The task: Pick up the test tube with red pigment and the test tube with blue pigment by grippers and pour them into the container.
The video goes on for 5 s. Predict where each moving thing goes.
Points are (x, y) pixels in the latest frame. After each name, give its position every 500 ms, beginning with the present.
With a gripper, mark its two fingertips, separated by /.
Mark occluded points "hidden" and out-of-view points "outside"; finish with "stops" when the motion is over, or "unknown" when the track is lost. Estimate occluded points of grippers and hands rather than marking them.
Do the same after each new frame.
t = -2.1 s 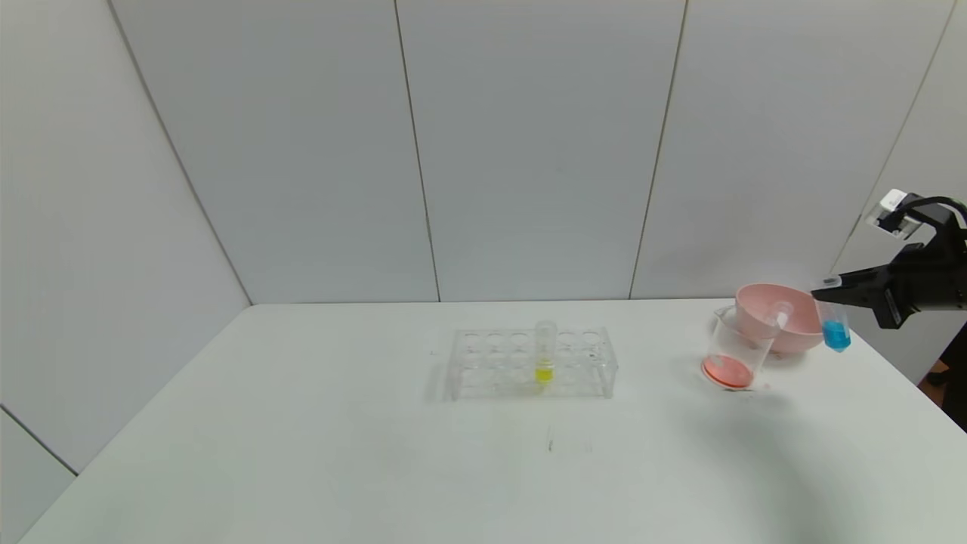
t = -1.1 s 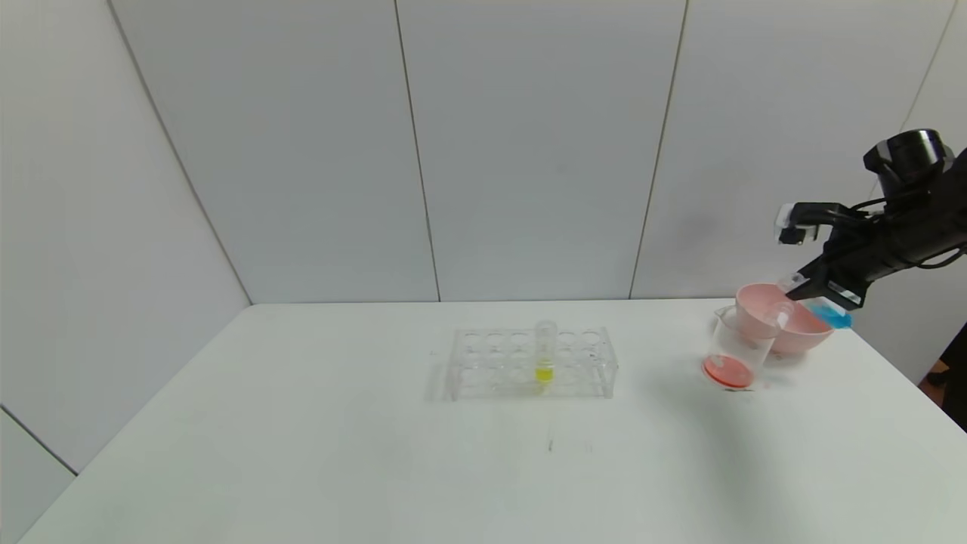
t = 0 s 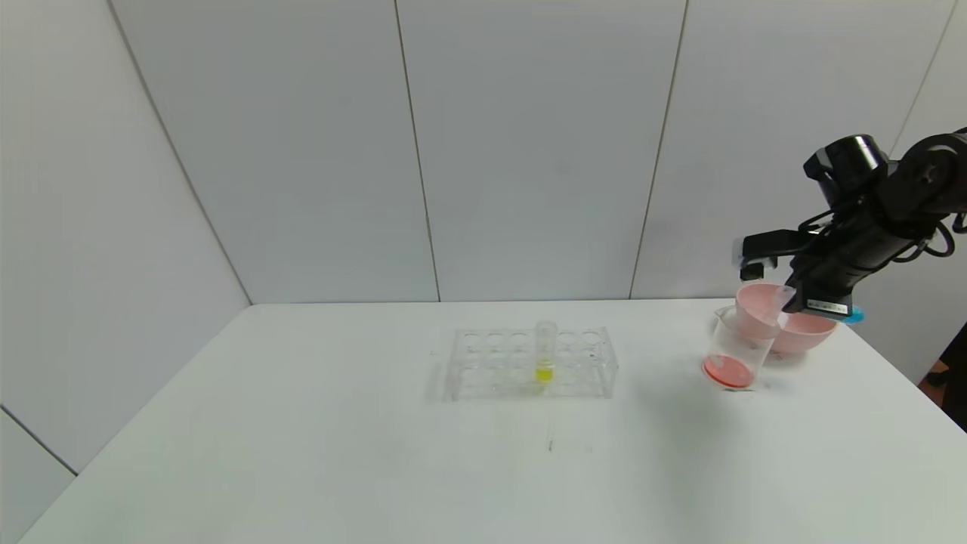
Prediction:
test tube with blue pigment: (820, 307) (818, 304) (816, 302) (827, 287) (835, 265) (835, 253) (831, 251) (830, 264) (815, 296) (813, 304) (888, 313)
robot's right gripper: (788, 307)/(789, 291) (786, 308)/(785, 291) (783, 307)/(781, 290) (794, 296)/(790, 279) (802, 282)/(797, 265) (801, 273)/(794, 257) (795, 272)/(788, 256) (791, 271)/(788, 254) (783, 293)/(790, 277) (794, 283)/(810, 274) (889, 279)/(909, 279)

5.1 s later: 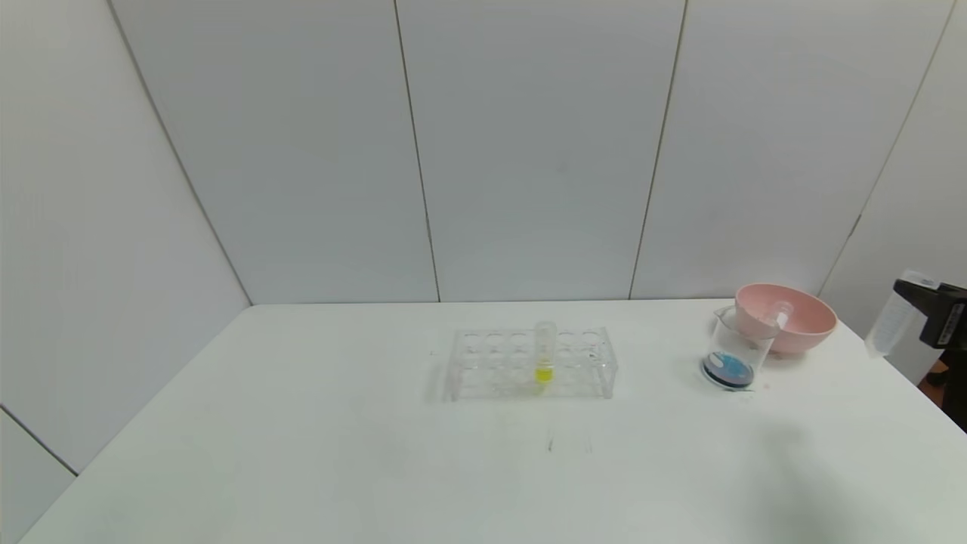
test tube with blue pigment: (899, 314) (896, 316) (856, 299) (816, 291) (792, 301) (769, 311) stops
robot's right gripper: (900, 285)/(921, 285) (914, 300)/(936, 301) (860, 272)/(881, 273) (815, 256)/(834, 257) (797, 264)/(837, 267) (758, 251)/(817, 255) (749, 231)/(825, 232) outside outside stops

